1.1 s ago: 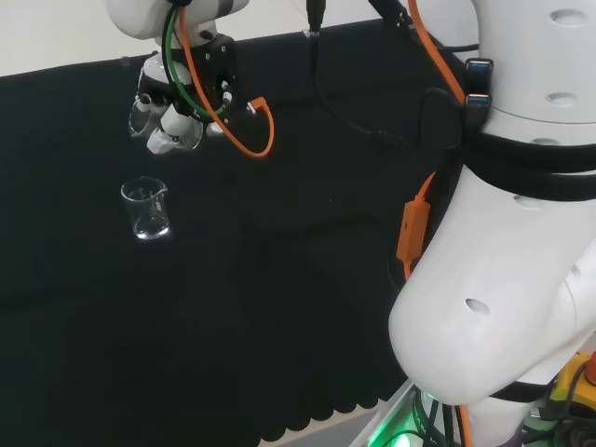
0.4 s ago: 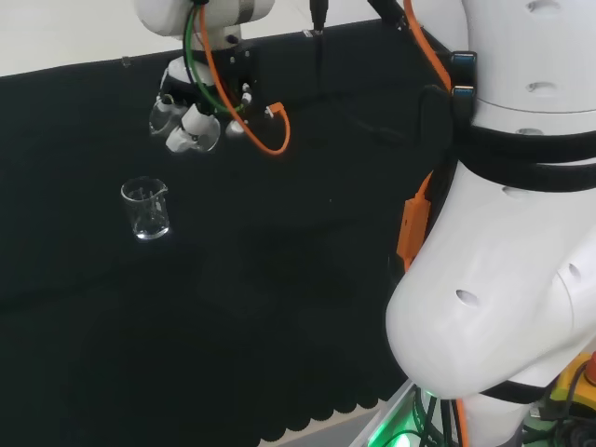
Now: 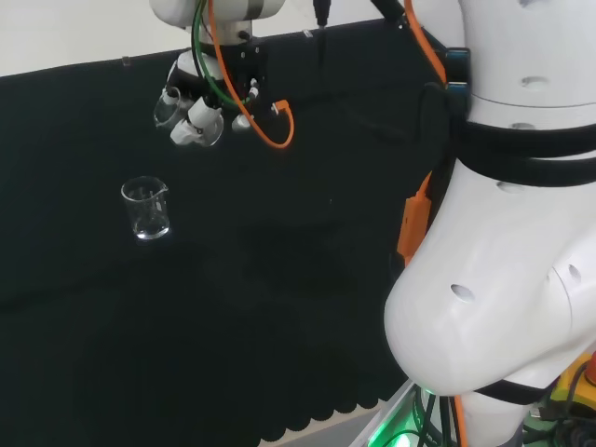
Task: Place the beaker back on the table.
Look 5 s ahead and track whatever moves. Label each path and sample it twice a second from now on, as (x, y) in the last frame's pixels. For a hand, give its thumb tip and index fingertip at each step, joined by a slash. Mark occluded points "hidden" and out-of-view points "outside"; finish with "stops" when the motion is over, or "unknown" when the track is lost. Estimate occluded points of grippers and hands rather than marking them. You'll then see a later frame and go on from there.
clear glass beaker: (189, 117) (191, 129) (194, 138) (197, 148) (199, 155) (200, 159) (201, 162) (203, 164) stops
robot hand: (175, 139)/(168, 100) (179, 147)/(172, 113) (183, 153)/(181, 121) (186, 162)/(185, 132) (188, 166)/(189, 138) (188, 169)/(191, 143) (190, 172)/(192, 145) (191, 175)/(193, 147) stops

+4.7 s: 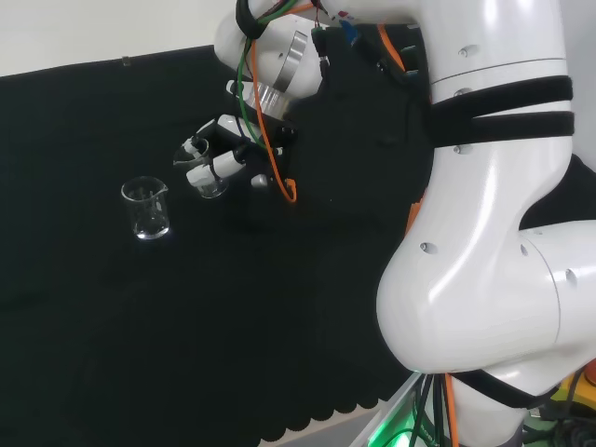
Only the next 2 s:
robot hand: (190, 178)/(193, 151) (193, 177)/(196, 151) (198, 181)/(200, 153) (204, 180)/(202, 148) (207, 176)/(204, 145)

